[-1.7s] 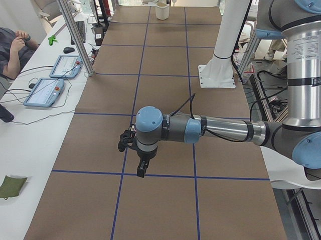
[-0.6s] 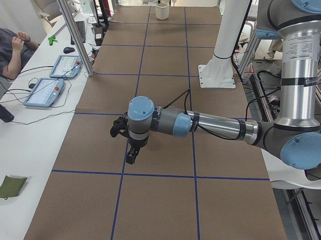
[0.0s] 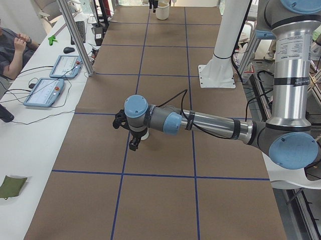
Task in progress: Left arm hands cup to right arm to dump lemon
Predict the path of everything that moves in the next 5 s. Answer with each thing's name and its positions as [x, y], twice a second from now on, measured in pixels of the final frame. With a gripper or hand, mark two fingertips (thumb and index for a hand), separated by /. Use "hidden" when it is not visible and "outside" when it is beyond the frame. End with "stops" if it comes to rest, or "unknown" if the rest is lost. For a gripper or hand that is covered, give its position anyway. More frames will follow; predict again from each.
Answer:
white cup with handle: [142, 133] [142, 133] [142, 133] [141, 132] [141, 128] [140, 121] [130, 95] [120, 69] [123, 60] [129, 54] [135, 50]
hand on the left: [20, 39]/[24, 41] [20, 39]/[23, 41] [20, 39]/[23, 41] [21, 39]/[23, 41] [20, 39]/[23, 41] [20, 39]/[23, 41] [18, 38]/[19, 38] [17, 37]/[16, 35] stops
robot's left gripper: [136, 148]/[144, 132] [133, 143]/[138, 129] [133, 139]/[136, 126] [136, 138]/[138, 128] [138, 134]/[138, 133] [138, 124]/[139, 123] [128, 94]/[128, 93] [122, 68]/[121, 68] [126, 56]/[126, 56] [131, 51]/[131, 51] [139, 51]/[139, 50]
robot's right gripper: [155, 13]/[152, 10] [152, 21]/[149, 18] [152, 25]/[149, 20] [152, 25]/[149, 20] [152, 25]/[149, 20] [151, 24]/[148, 20] [147, 25]/[143, 21] [142, 30]/[136, 25] [144, 39]/[137, 34] [149, 47]/[142, 40] [150, 48]/[143, 41]

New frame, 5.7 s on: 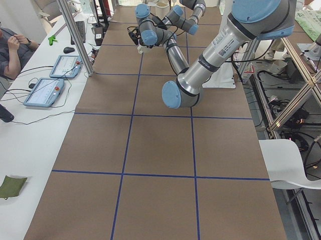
white cup with handle: [144, 47] [145, 47] [147, 46] [148, 47] [146, 44] [142, 39] [138, 34] [141, 26] [145, 18] [150, 10] [154, 5]
robot's left gripper: [148, 47]/[148, 47] [151, 45]/[150, 45] [151, 45]/[151, 44] [152, 46]/[150, 43] [149, 48]/[143, 38] [142, 63]/[138, 52] [138, 87]/[139, 75] [132, 117]/[138, 105] [132, 125]/[139, 113] [134, 121]/[140, 109] [134, 117]/[140, 105]
robot's right gripper: [150, 48]/[143, 40] [150, 48]/[143, 41] [151, 49]/[144, 41] [152, 50]/[145, 44] [152, 51]/[146, 44] [147, 48]/[142, 42] [142, 41]/[138, 35] [144, 33]/[142, 28] [149, 23]/[147, 19] [153, 14]/[152, 11] [155, 9]/[155, 8]

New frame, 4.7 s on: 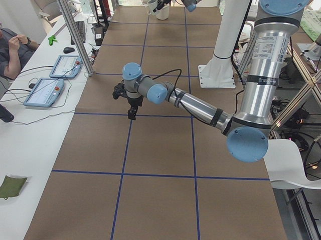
white cup with handle: [151, 7] [155, 4] [157, 3] [158, 2] stops
robot's left gripper: [134, 119]/[140, 107] [134, 117]/[140, 104] [133, 114]/[139, 102] stops
robot's right gripper: [154, 12]/[153, 9] [156, 7]/[156, 7] outside/[159, 3] outside/[160, 2] outside outside outside outside outside outside outside

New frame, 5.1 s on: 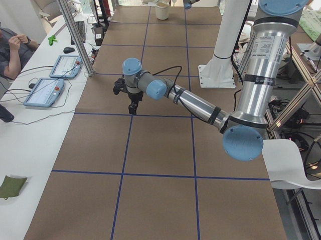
white cup with handle: [160, 1] [160, 1] [158, 2] [153, 5] [143, 7] [133, 9] [131, 20] hidden hidden hidden hidden
robot's left gripper: [135, 114]/[140, 102] [136, 116]/[141, 103] [136, 116]/[141, 104] [136, 115]/[141, 102] [136, 110]/[140, 97] [136, 95]/[137, 81] [137, 84]/[136, 72] [137, 76]/[134, 64] [133, 67]/[129, 56] [133, 63]/[128, 53] [132, 60]/[128, 50]
robot's right gripper: outside outside [165, 5]/[161, 4] [155, 6]/[152, 5] [143, 6]/[140, 5] [135, 14]/[132, 12] [136, 26]/[131, 23] [136, 38]/[130, 34] [134, 49]/[129, 43] [132, 55]/[128, 48] [130, 60]/[126, 52]

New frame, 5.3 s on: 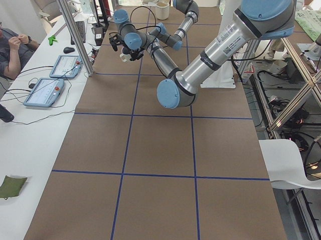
white cup with handle: [126, 55] [128, 56] [129, 57] [129, 57] [130, 58] [130, 58] [130, 58] [130, 58] [130, 59] [130, 61] [130, 66]
robot's left gripper: [134, 60]/[130, 51] [137, 60]/[132, 50] [135, 61]/[132, 55] [134, 61]/[132, 58] [133, 59]/[133, 58] [133, 58]/[133, 58] [133, 59]/[133, 58] [133, 59]/[133, 58] [133, 59]/[133, 59] [132, 61]/[132, 61] [131, 66]/[130, 65]
robot's right gripper: [130, 60]/[126, 53] [132, 62]/[128, 54] [134, 62]/[130, 55] [134, 62]/[130, 55] [134, 62]/[130, 55] [135, 63]/[130, 54] [136, 61]/[131, 52] [140, 60]/[135, 52] [146, 56]/[141, 48] [142, 51]/[137, 44] [138, 47]/[134, 40]

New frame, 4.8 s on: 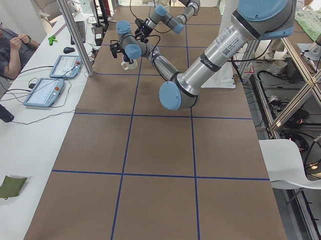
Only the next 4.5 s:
white cup with handle: [129, 63] [131, 72] [135, 89] [143, 111] [146, 122] [146, 126] [147, 130] [147, 132] hidden hidden
robot's left gripper: [131, 64]/[131, 63] [130, 71]/[130, 70] [135, 91]/[135, 90] [141, 114]/[141, 114] [144, 127]/[144, 127] [143, 132]/[144, 129] [139, 135]/[144, 123] [135, 151]/[143, 137] [144, 169]/[150, 153] [148, 172]/[154, 156]
robot's right gripper: [138, 49]/[134, 41] [139, 43]/[136, 37] [142, 40]/[140, 33] [141, 31]/[139, 25] [141, 16]/[140, 12] [146, 11]/[144, 6] [151, 11]/[149, 6] [154, 11]/[153, 6] [154, 8]/[153, 3] [155, 3]/outside

